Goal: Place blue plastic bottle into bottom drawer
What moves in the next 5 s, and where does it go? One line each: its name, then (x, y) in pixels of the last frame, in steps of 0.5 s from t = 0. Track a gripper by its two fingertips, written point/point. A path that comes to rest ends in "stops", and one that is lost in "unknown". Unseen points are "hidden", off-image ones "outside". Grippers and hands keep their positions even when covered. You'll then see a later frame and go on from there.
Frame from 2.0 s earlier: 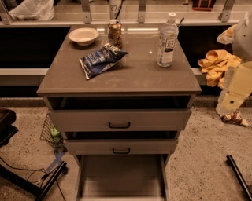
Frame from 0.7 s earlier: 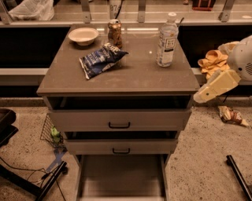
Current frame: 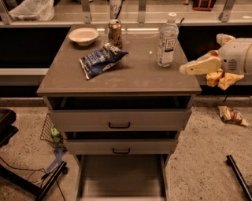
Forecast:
clear plastic bottle with white cap: (167, 42) (167, 42) (167, 42) (167, 42) (166, 42) (164, 41) (162, 42) (165, 45) (173, 55) (182, 66) (191, 93)
white robot gripper with yellow fingers: (182, 70)/(184, 67) (182, 56)/(184, 53) (178, 50)/(181, 47) (163, 47)/(167, 44) (156, 43)/(163, 39) (153, 39)/(165, 33) (152, 38)/(164, 31) (154, 41)/(167, 34) (161, 50)/(177, 43) (169, 60)/(187, 51) (178, 88)/(197, 78)

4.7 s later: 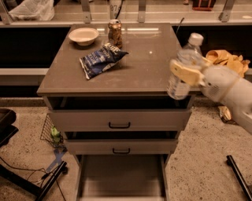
clear plastic bottle with white cap: (185, 69) (194, 106) (204, 142) (200, 143) (177, 146) (149, 156) (135, 165) (124, 168) (109, 171) (97, 175) (94, 180)
white robot gripper with yellow fingers: (172, 63)/(190, 54) (181, 100)/(200, 91) (189, 138)/(211, 127) (185, 138)/(206, 127) (162, 146)/(178, 132) (135, 160)/(145, 143) (123, 169)/(131, 153) (115, 172)/(120, 156) (101, 177)/(104, 161) (91, 183)/(92, 167) (89, 189)/(90, 173)

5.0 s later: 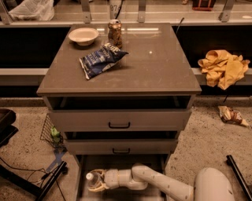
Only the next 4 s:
white robot gripper with yellow fingers: (89, 189)/(90, 173) (89, 188)/(90, 172) (90, 185)/(92, 170) (90, 183)/(92, 170) (91, 185)/(93, 171) (92, 186)/(94, 173) stops

